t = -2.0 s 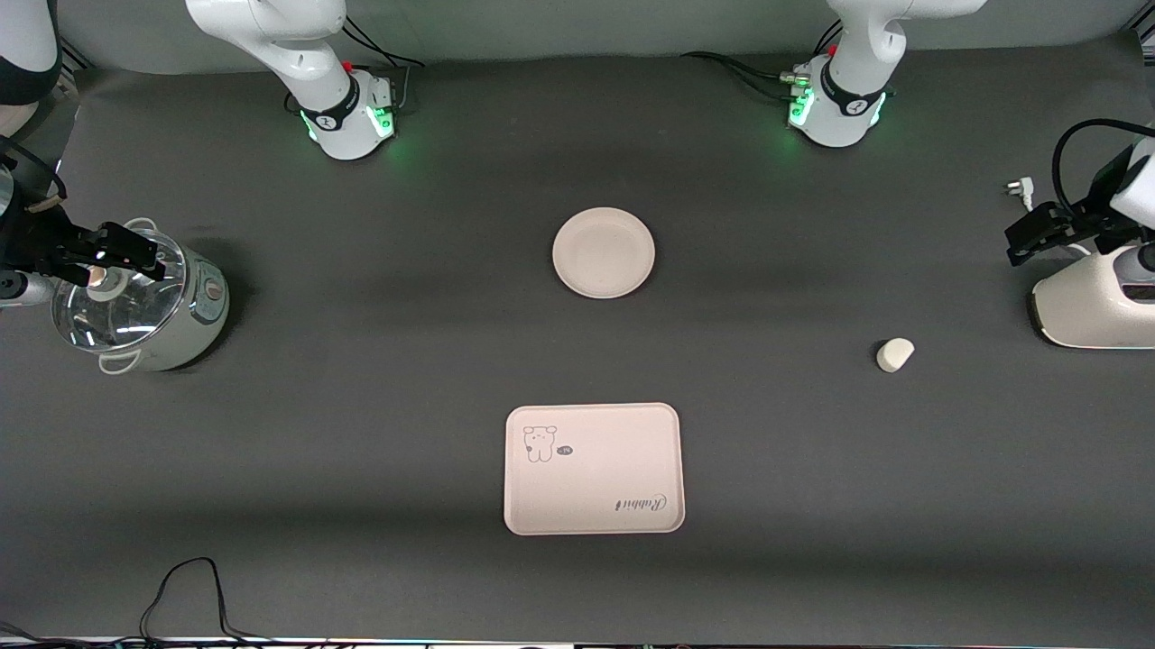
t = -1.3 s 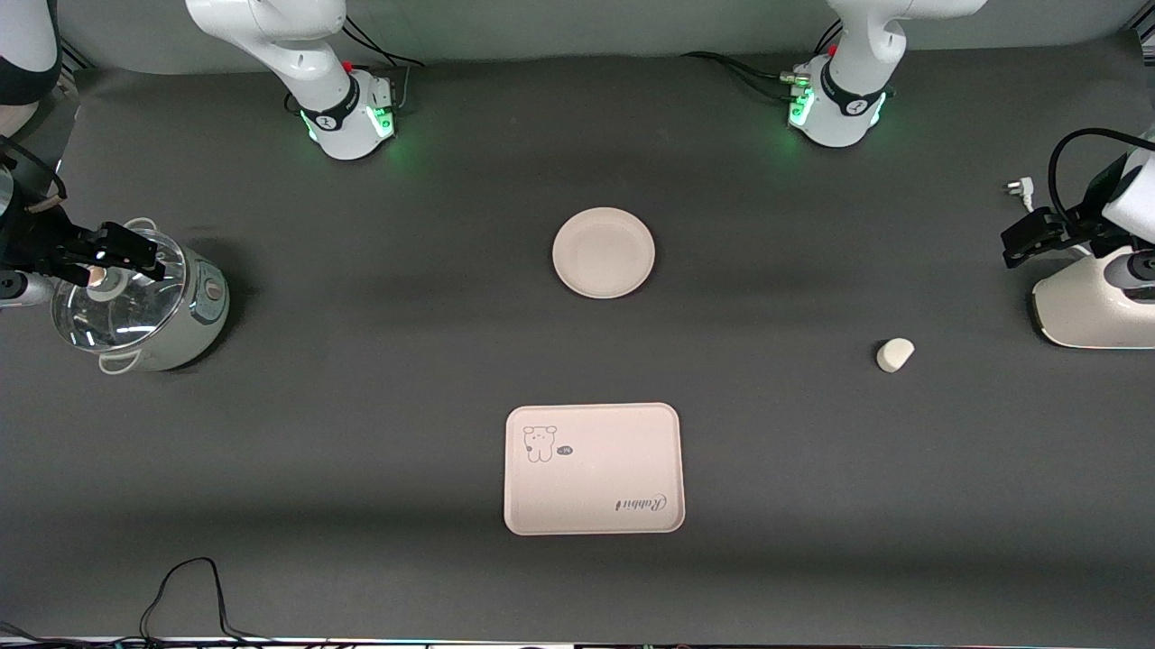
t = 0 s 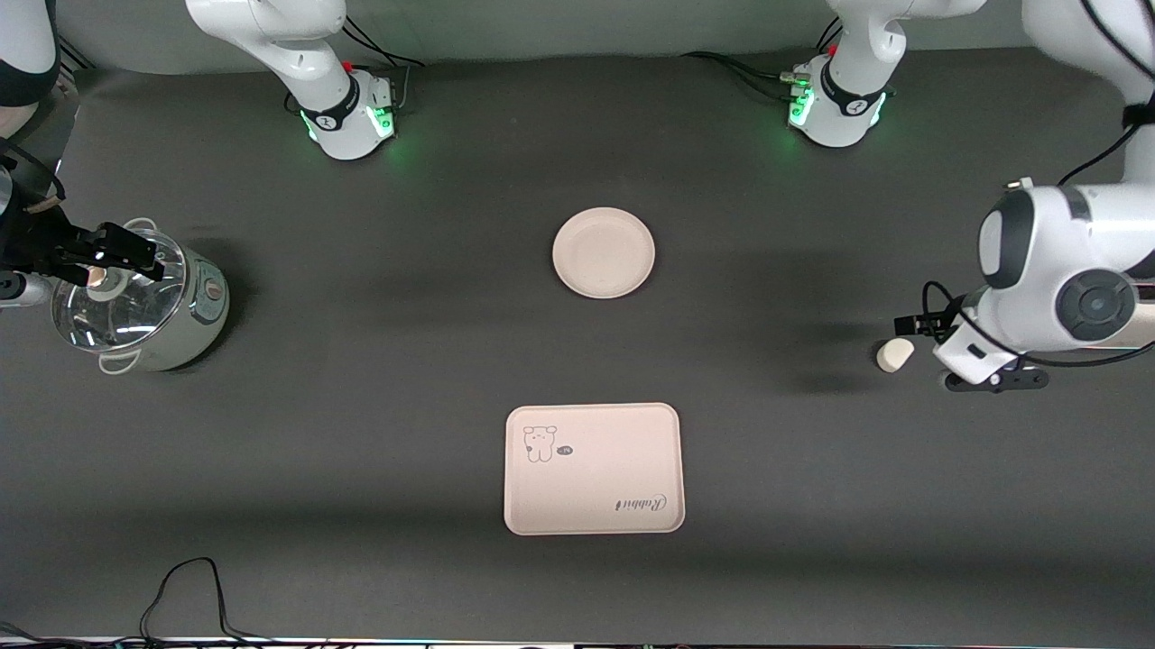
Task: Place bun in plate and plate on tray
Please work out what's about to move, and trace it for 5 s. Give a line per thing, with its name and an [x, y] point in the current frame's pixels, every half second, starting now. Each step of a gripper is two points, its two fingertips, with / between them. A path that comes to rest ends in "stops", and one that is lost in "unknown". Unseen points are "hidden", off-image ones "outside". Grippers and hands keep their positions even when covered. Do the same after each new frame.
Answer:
small white bun: [895, 355] [895, 355] [895, 355] [906, 344] [971, 265] [984, 178] [756, 173] hidden [615, 263] hidden hidden
robot's left gripper: [907, 326]/[965, 323] [886, 352]/[938, 348] [874, 356]/[918, 352] [891, 347]/[913, 345] [953, 267]/[981, 263] [975, 169]/[1007, 164] [738, 174]/[766, 166] [614, 212]/[637, 205] [602, 253]/[621, 247] [597, 262]/[621, 253] [604, 270]/[649, 250]

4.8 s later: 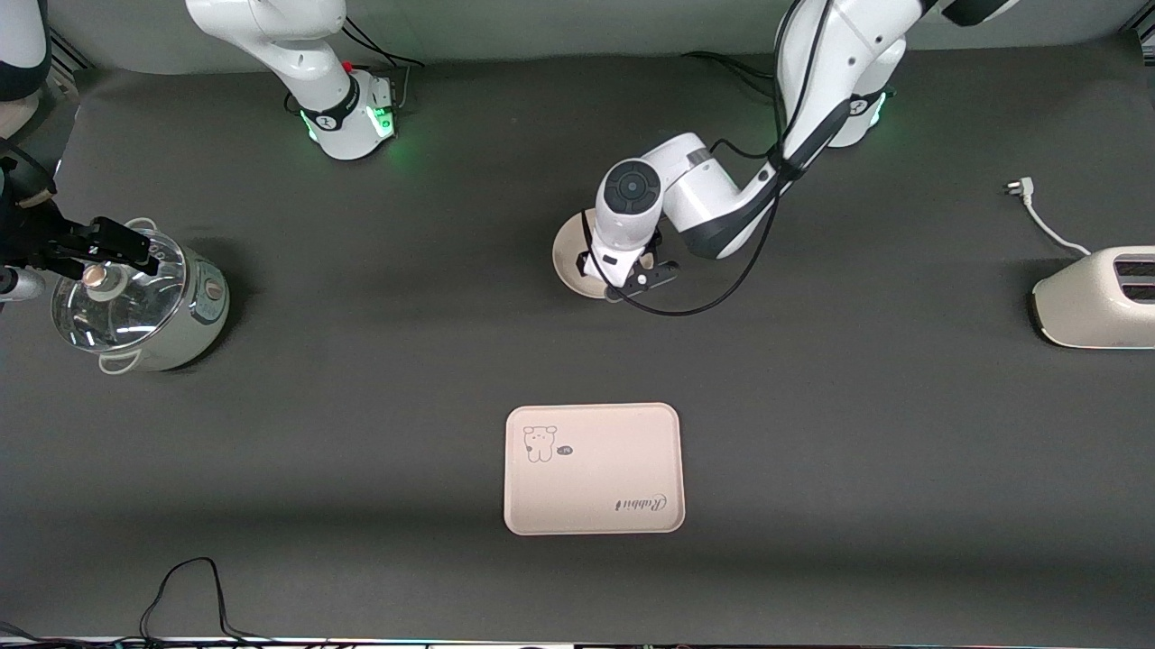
robot's left gripper: [594, 268]/[637, 251] [680, 274]/[733, 250] [865, 285]/[934, 267] [971, 261]/[1047, 246] [1010, 250]/[1084, 235] [1006, 249]/[1080, 237] [1005, 249]/[1078, 237] [978, 247]/[1050, 238] stops
robot's right gripper: [85, 273]/[153, 269] [129, 272]/[196, 263] [290, 234]/[355, 226] [483, 157]/[547, 147] [512, 150]/[572, 139] [511, 192]/[564, 185] [526, 229]/[573, 223] [536, 262]/[578, 256] [538, 266]/[578, 260] [556, 267]/[566, 266] [562, 267]/[564, 267]

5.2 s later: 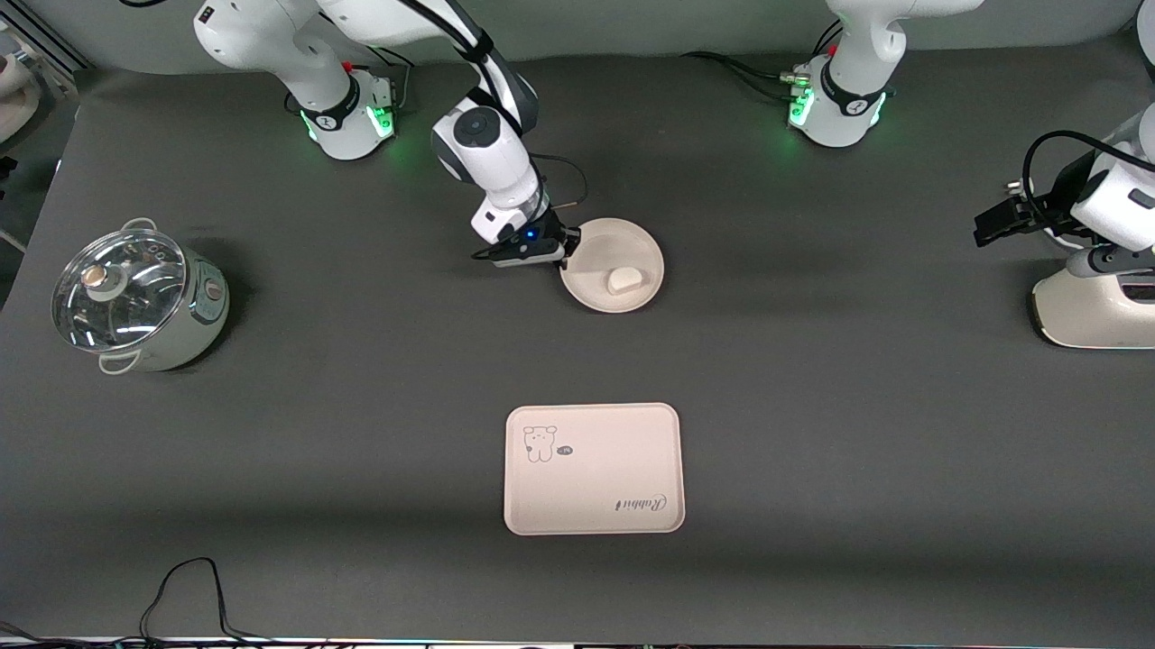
small white bun: [624, 279] [615, 267] [609, 327] [609, 419] [613, 467] [611, 479] stops
round pale plate: [612, 265] [600, 251] [595, 308] [596, 396] [602, 443] [601, 456] stops
robot's right gripper: [561, 267]/[563, 267] [543, 250]/[545, 250] [530, 303]/[533, 303] [536, 403]/[539, 403] [547, 435]/[550, 435] [547, 449]/[549, 449] [543, 448]/[556, 451] [525, 428]/[569, 437] [450, 376]/[504, 386] [242, 312]/[300, 311] [130, 291]/[197, 284]

